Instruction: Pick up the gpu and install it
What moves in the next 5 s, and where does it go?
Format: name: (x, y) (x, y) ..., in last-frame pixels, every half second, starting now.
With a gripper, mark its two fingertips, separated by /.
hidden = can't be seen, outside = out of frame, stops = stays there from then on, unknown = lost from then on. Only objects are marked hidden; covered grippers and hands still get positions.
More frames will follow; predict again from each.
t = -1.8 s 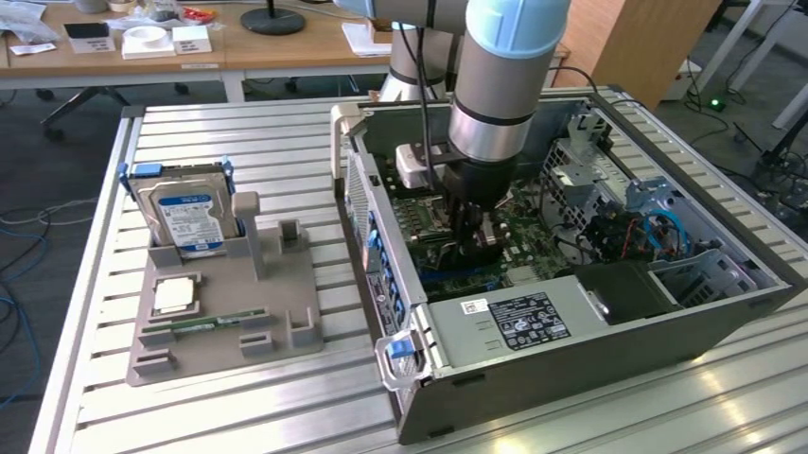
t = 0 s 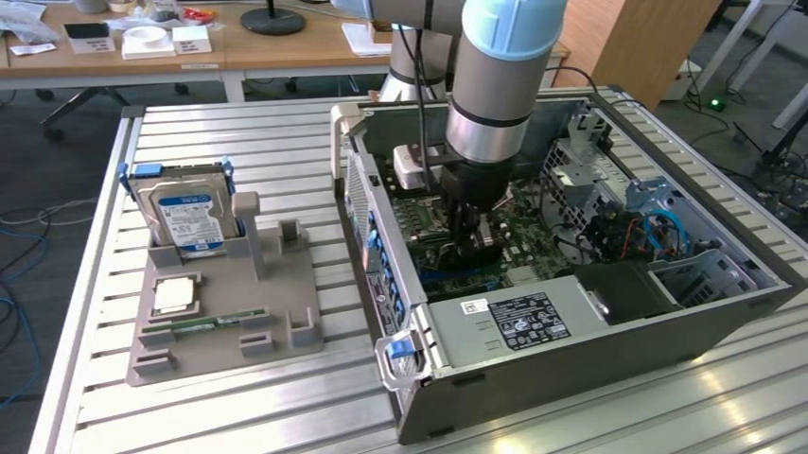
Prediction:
gripper: (452, 251)/(456, 261) (452, 252)/(456, 261) (452, 252)/(456, 261) (452, 252)/(456, 262) (452, 252)/(456, 262) (451, 253)/(455, 262) (451, 253)/(455, 262) (449, 247)/(458, 267) (449, 244)/(459, 268) (451, 236)/(461, 260) (453, 226)/(464, 250)

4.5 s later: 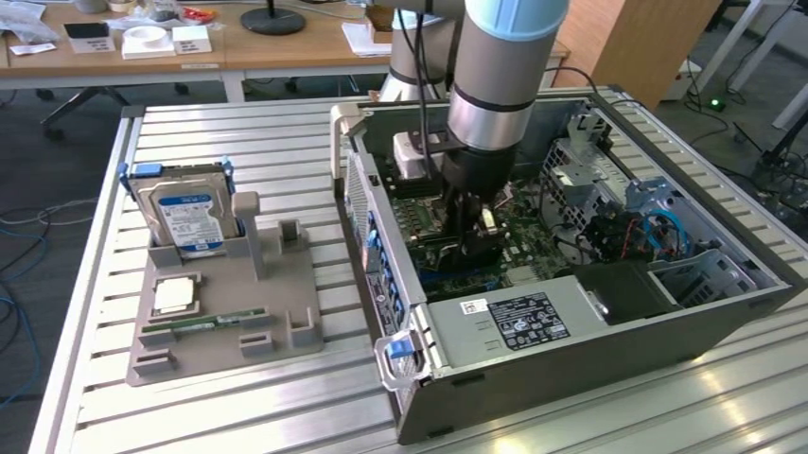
gripper: (451, 236)/(461, 260) (453, 226)/(464, 250) (456, 218)/(467, 242) (457, 213)/(469, 238) (458, 209)/(470, 234) (460, 204)/(472, 229) (460, 204)/(473, 229) (460, 204)/(473, 229) (460, 204)/(472, 229) (463, 211)/(469, 224) (466, 216)/(467, 218)

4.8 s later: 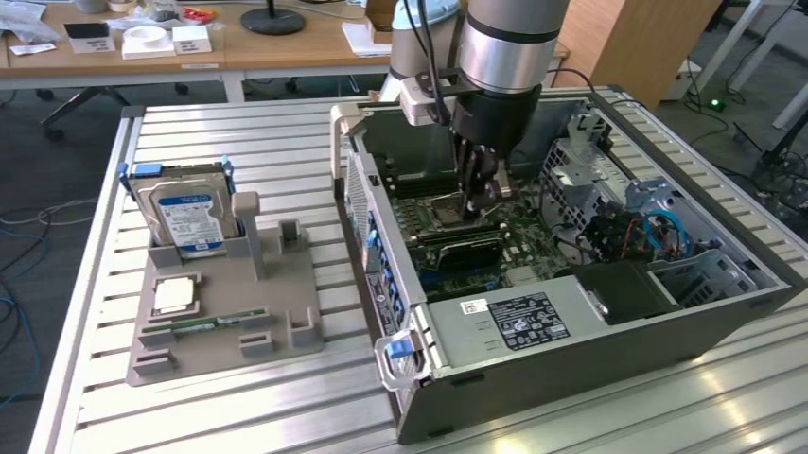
gripper: (464, 213)/(468, 221) (466, 217)/(466, 217) (466, 217)/(466, 217) (464, 216)/(464, 216) (463, 220)/(463, 221) (463, 220)/(463, 221) (462, 224)/(462, 225) (464, 227)/(465, 227) (464, 230)/(464, 230) stops

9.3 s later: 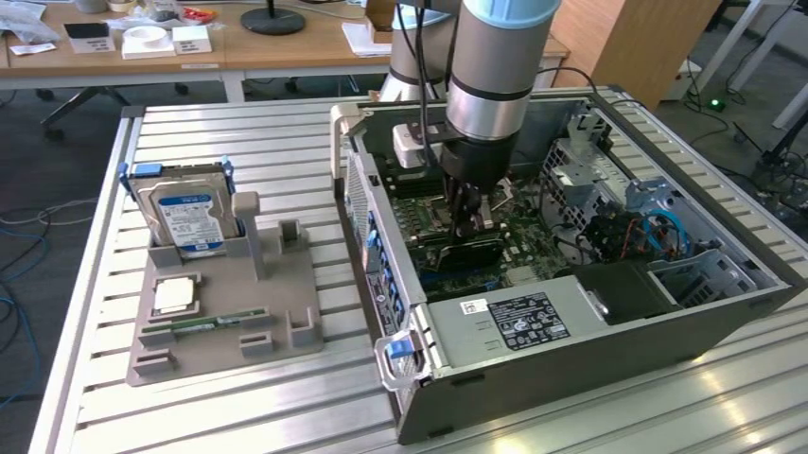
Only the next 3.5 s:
gripper: (456, 242)/(456, 243) (456, 242)/(456, 243) (456, 242)/(456, 242) (457, 239)/(457, 239) (459, 233)/(459, 234) (461, 226)/(461, 226) (463, 219)/(463, 219) (464, 215)/(464, 215)

